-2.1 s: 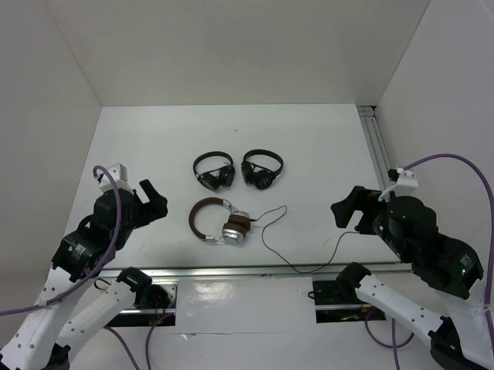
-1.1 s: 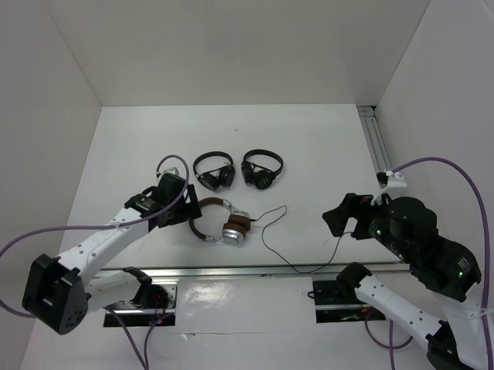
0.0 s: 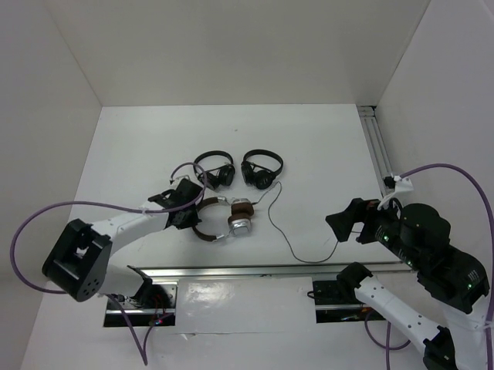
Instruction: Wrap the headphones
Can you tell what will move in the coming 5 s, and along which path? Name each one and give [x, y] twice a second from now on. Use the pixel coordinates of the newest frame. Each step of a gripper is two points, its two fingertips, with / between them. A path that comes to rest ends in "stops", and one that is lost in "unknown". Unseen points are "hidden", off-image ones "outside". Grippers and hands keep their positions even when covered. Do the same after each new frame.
brown and silver wired headphones: [224, 218] [222, 202] [206, 172] [205, 176] [206, 178] [205, 179] [204, 180] [206, 180] [206, 179] [201, 184] [202, 200]
robot's left gripper: [194, 223]/[194, 223] [195, 197]/[195, 197] [166, 168]/[166, 168] [166, 172]/[166, 172] [168, 175]/[168, 175] [168, 175]/[168, 175] [167, 176]/[167, 176] [168, 176]/[168, 176] [169, 176]/[169, 176] [161, 181]/[161, 181] [162, 189]/[162, 189]
robot's right gripper: [327, 215]/[353, 212] [304, 207]/[326, 198] [281, 198]/[299, 188] [275, 195]/[279, 192] [268, 198]/[275, 193] [281, 193]/[291, 189] [271, 215]/[281, 205] [262, 220]/[270, 210] [252, 229]/[253, 228] [275, 207]/[275, 207] [278, 190]/[278, 190]

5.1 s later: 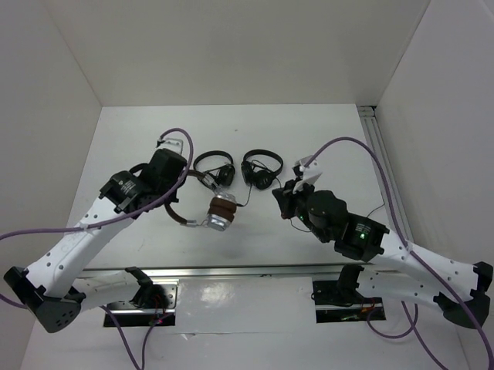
brown and silver wired headphones: [202, 202] [230, 253] [226, 267] [228, 269] [228, 265] [230, 250] [218, 214] [199, 176] [189, 155] [195, 162] [208, 191]
robot's left gripper: [168, 191]/[168, 191] [211, 218]/[211, 218] [214, 227]/[214, 227] [221, 230]/[221, 230] [218, 225]/[218, 225] [211, 211]/[211, 211] [196, 186]/[196, 186] [162, 167]/[162, 167] [152, 164]/[152, 164] [155, 172]/[155, 172] [170, 188]/[170, 188]
robot's right gripper: [273, 190]/[273, 190] [248, 207]/[248, 207] [258, 197]/[258, 197] [252, 203]/[252, 203] [248, 207]/[248, 207] [243, 205]/[243, 205] [220, 207]/[221, 206] [217, 228]/[219, 227] [216, 260]/[216, 260] [209, 288]/[209, 288] [231, 258]/[231, 258]

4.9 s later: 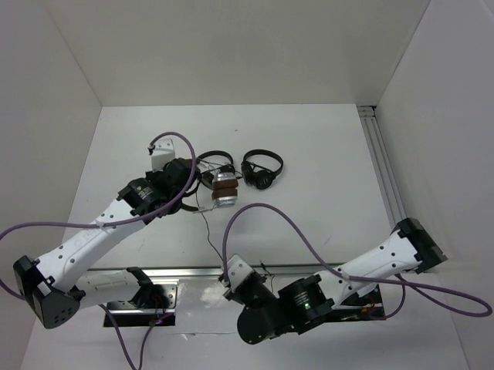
brown and silver wired headphones: [205, 186] [217, 210] [211, 191] [204, 178] [194, 165] [192, 173] [203, 198] [222, 228] [234, 237] [238, 216] [234, 212]
robot's left gripper: [169, 186]/[169, 186] [183, 210]/[183, 210] [178, 191]/[178, 191] [168, 190]/[168, 190] [164, 179]/[164, 179] [162, 193]/[162, 193] [170, 199]/[170, 199] [192, 224]/[192, 224] [202, 239]/[202, 239] [198, 208]/[198, 208] [198, 216]/[198, 216]
robot's right gripper: [227, 264]/[227, 264] [242, 243]/[242, 243] [220, 260]/[220, 260] [206, 271]/[206, 271] [221, 269]/[221, 269] [202, 279]/[202, 279] [188, 273]/[188, 273] [204, 248]/[204, 248] [223, 234]/[223, 234] [215, 255]/[215, 255] [204, 264]/[204, 264]

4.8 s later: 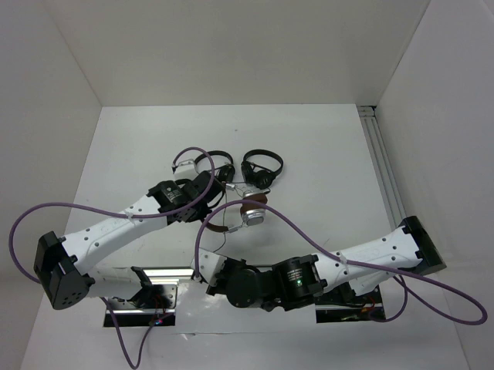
brown and silver wired headphones: [236, 207] [230, 219] [227, 229] [235, 240] [240, 233] [244, 224] [235, 210] [229, 192] [219, 173] [208, 163] [204, 157]
robot's left gripper: [199, 211]/[199, 211] [196, 222]/[196, 222] [191, 231]/[191, 231] [202, 242]/[202, 242] [203, 235]/[203, 235] [204, 220]/[204, 220] [192, 203]/[192, 203] [185, 188]/[185, 188] [173, 176]/[173, 176] [167, 168]/[167, 168] [164, 165]/[164, 165]
robot's right gripper: [207, 264]/[207, 264] [204, 263]/[204, 263] [224, 249]/[224, 249] [242, 218]/[242, 218] [264, 167]/[264, 167] [254, 154]/[254, 154] [236, 157]/[236, 157] [215, 201]/[215, 201] [214, 226]/[214, 226] [219, 236]/[220, 235] [215, 255]/[215, 255]

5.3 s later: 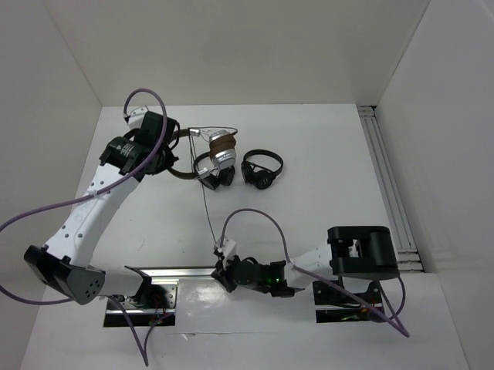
brown and silver wired headphones: [201, 153] [201, 185] [225, 230] [232, 243] [236, 243] [231, 233] [226, 225] [224, 216] [211, 202] [190, 186] [165, 163]
robot's left gripper: [165, 161]/[165, 161] [167, 191]/[167, 191] [191, 217]/[191, 217] [198, 232]/[198, 232] [203, 229]/[203, 229] [194, 212]/[194, 212] [190, 204]/[190, 204] [183, 199]/[183, 199] [170, 191]/[170, 191] [156, 193]/[156, 193] [136, 176]/[136, 176]
robot's right gripper: [211, 274]/[211, 274] [195, 282]/[195, 282] [212, 263]/[212, 263] [240, 229]/[240, 229] [252, 189]/[252, 189] [243, 188]/[243, 188] [230, 212]/[233, 207] [238, 214]/[246, 205] [261, 209]/[280, 204] [284, 207]/[305, 207] [274, 215]/[295, 213]

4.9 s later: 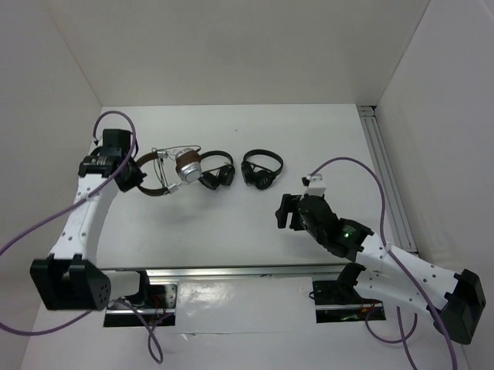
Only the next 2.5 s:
brown and silver wired headphones: [169, 170] [149, 133] [149, 138] [140, 135] stops
robot's left gripper: [137, 183]/[137, 183] [124, 149]/[124, 149] [126, 155]/[126, 155] [117, 156]/[125, 146] [106, 162]/[117, 143] [129, 166]/[144, 145]
robot's right gripper: [277, 213]/[298, 212] [259, 227]/[278, 222] [252, 248]/[271, 240] [247, 260]/[266, 252] [235, 270]/[254, 260] [228, 249]/[251, 238]

